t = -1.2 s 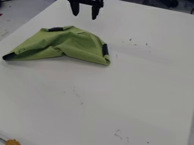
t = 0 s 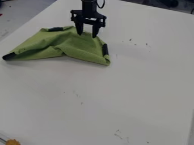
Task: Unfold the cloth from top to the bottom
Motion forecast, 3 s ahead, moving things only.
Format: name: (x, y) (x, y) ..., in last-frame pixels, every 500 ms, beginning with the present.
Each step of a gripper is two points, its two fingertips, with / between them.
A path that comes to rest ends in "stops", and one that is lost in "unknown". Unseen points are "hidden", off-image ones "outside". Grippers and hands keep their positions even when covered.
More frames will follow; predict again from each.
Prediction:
green cloth: (63, 45) (63, 45) (60, 46) (57, 49) (57, 51) (56, 60) (58, 66)
black robot gripper: (80, 35)/(94, 38) (79, 36)/(86, 37) (67, 33)/(72, 33) (54, 48)/(59, 47) (61, 69)/(65, 67) (70, 85)/(73, 82) (75, 96)/(78, 84)

